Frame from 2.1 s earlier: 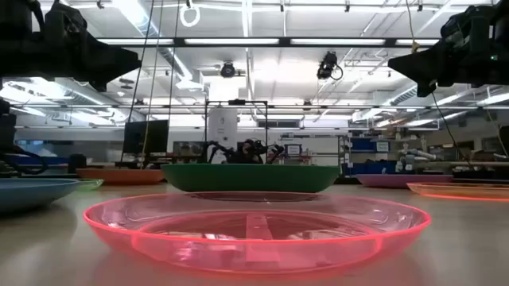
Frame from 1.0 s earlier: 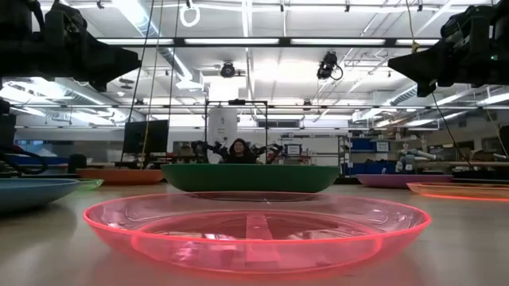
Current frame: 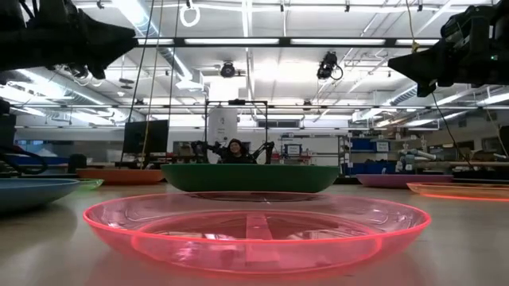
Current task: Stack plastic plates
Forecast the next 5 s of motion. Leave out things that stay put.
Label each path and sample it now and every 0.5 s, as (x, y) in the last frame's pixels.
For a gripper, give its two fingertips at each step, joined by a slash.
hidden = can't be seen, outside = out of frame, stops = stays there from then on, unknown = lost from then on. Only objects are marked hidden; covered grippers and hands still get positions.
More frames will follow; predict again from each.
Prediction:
dark green plate: (251, 179) (251, 179) (251, 179) (251, 179) (251, 179) (251, 179) (253, 179) (252, 179) (250, 179) (250, 173) (253, 157)
translucent pink plate: (257, 232) (257, 232) (257, 232) (257, 232) (257, 232) (257, 232) (257, 232) (257, 232) (257, 232) (254, 237) (247, 250)
robot's left gripper: (137, 42)/(135, 33) (158, 83)/(160, 73) (171, 125)/(182, 121) (152, 111)/(165, 109) (175, 142)/(186, 134) (170, 172)/(187, 163) (167, 175)/(185, 167) (167, 189)/(183, 183) (168, 188)/(184, 182) (176, 184)/(181, 182) (185, 159)/(186, 158)
robot's right gripper: (387, 63)/(387, 64) (387, 63)/(387, 64) (387, 63)/(387, 64) (387, 63)/(387, 64) (387, 63)/(387, 65) (387, 63)/(387, 65) (387, 64)/(387, 65) (387, 63)/(387, 64) (388, 58)/(387, 59) (389, 51)/(388, 53) (374, 41)/(372, 43)

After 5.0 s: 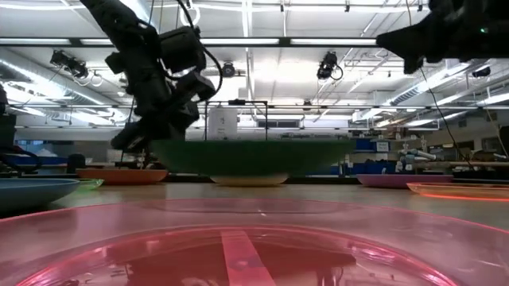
dark green plate: (253, 157) (230, 129) (227, 112) (229, 98) (239, 96) (265, 91) (353, 66) (437, 49) (490, 73) (498, 121) (495, 146)
robot's left gripper: (185, 159)/(186, 158) (168, 139)/(169, 138) (177, 105)/(178, 104) (179, 106)/(180, 106) (182, 107)/(183, 106) (187, 96)/(198, 86) (185, 50)/(196, 40) (183, 56)/(194, 48) (213, 31)/(219, 15) (201, 22)/(204, 0) (200, 21)/outside
robot's right gripper: (374, 41)/(372, 43) (336, 22)/(326, 24) (298, 68)/(285, 53) (292, 114)/(277, 100) (283, 110)/(280, 108) (297, 99)/(296, 98) (358, 20)/(357, 20) outside outside stops

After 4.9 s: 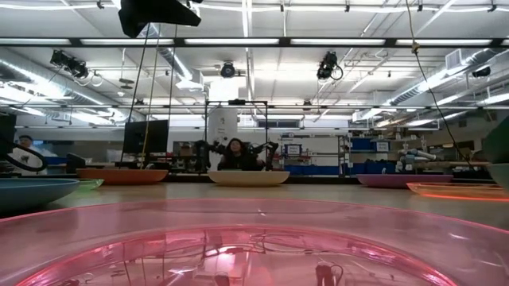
dark green plate: (497, 145) (489, 148) (483, 155) (480, 159) stops
beige plate: (249, 178) (249, 178) (249, 178) (249, 178) (249, 178) (249, 178) (249, 178) (249, 178) (249, 178) (248, 177) (254, 165)
pale teal bowl: (500, 176) (488, 180) (483, 182) stops
robot's left gripper: (200, 21)/outside (199, 21)/outside (199, 21)/outside (202, 16)/outside outside (193, 81)/(197, 74) (177, 159)/(178, 158) (191, 155)/(193, 154) (191, 155)/(194, 152) (192, 155)/(195, 154) (196, 151)/(199, 150)
robot's right gripper: outside outside outside outside outside (361, 114)/(352, 104) (283, 154)/(280, 147) (272, 170)/(270, 162) (274, 181)/(269, 174) (272, 186)/(269, 182) (262, 177)/(262, 177)

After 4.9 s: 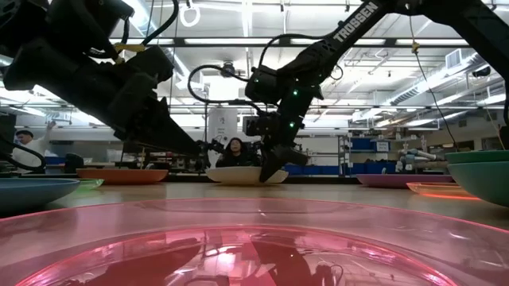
beige plate: (247, 176) (282, 123) hidden hidden hidden hidden hidden hidden hidden hidden hidden
robot's left gripper: (197, 151)/(199, 150) (198, 151)/(201, 151) (207, 145)/(212, 144) (217, 134)/(222, 132) (218, 132)/(223, 130) (219, 128)/(224, 126) (224, 110)/(229, 106) stops
robot's right gripper: (261, 181)/(261, 180) (292, 110)/(292, 110) outside outside outside outside (393, 80)/(395, 79) (368, 160)/(374, 156) (382, 189)/(387, 184) (381, 186)/(384, 184) (379, 176)/(379, 176)

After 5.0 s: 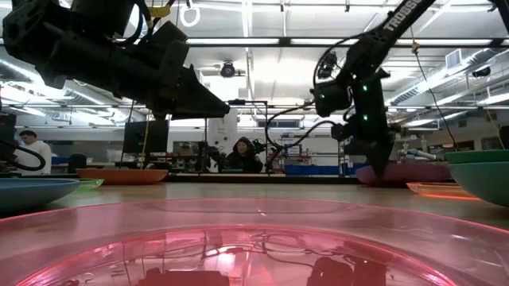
purple plate: (404, 174) (400, 126) (487, 65) (503, 123) hidden hidden hidden hidden hidden hidden hidden
robot's left gripper: (223, 112)/(228, 109) (223, 112)/(228, 109) (226, 106)/(230, 102) (229, 72)/(233, 62) (219, 52)/(220, 37) (216, 49)/(216, 32) (206, 48)/(204, 28) (220, 60)/(221, 45) (184, 134)/(191, 132) (163, 150)/(170, 151) (152, 167)/(160, 169)
robot's right gripper: (379, 176)/(379, 176) (381, 116)/(382, 116) outside outside outside (503, 61)/(477, 63) (407, 145)/(409, 148) (415, 138)/(412, 141) (427, 56)/(416, 74) (431, 106)/(421, 116) (438, 112)/(426, 123)

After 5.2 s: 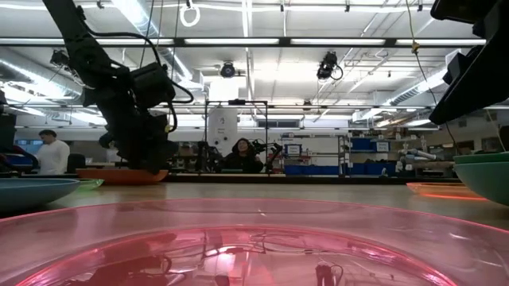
opaque orange plate: (122, 176) (122, 176) (122, 176) (169, 135) (216, 94) (244, 83) (266, 80) (288, 77) (299, 73) (308, 70) (309, 83)
robot's left gripper: (149, 169)/(157, 171) (149, 173)/(158, 174) (140, 178)/(147, 181) (154, 177)/(154, 178) (226, 79)/(226, 79) (242, 78)/(241, 78) (267, 59)/(266, 59) (272, 55)/(271, 54) (289, 28)/(288, 28) (286, 31)/(284, 29) (250, 24)/(237, 9)
robot's right gripper: (450, 108)/(434, 123) (448, 102)/(432, 121) (438, 91)/(423, 115) outside/(429, 10) outside outside outside (377, 40)/(343, 48) (382, 55)/(350, 61) (370, 56)/(365, 57) (385, 62)/(381, 62)

